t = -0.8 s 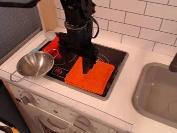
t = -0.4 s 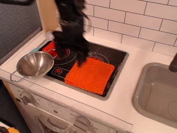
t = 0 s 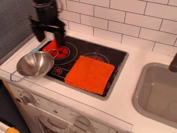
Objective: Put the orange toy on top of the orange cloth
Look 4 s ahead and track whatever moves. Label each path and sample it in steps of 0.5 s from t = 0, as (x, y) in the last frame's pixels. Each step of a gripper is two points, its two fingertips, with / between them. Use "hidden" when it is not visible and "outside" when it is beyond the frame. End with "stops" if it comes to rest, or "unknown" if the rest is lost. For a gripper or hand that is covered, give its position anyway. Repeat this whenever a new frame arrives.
red-orange toy: (54, 44) (54, 44) (54, 44) (55, 45) (61, 47) (90, 25) (105, 44) (99, 71) (95, 87)
black robot gripper: (41, 41)/(60, 46) (39, 48)/(56, 49) (42, 49)/(59, 52) (45, 50)/(60, 53) (53, 51)/(66, 54) (80, 33)/(92, 37) (93, 54)/(107, 59) (89, 67)/(107, 75) (87, 74)/(106, 84)

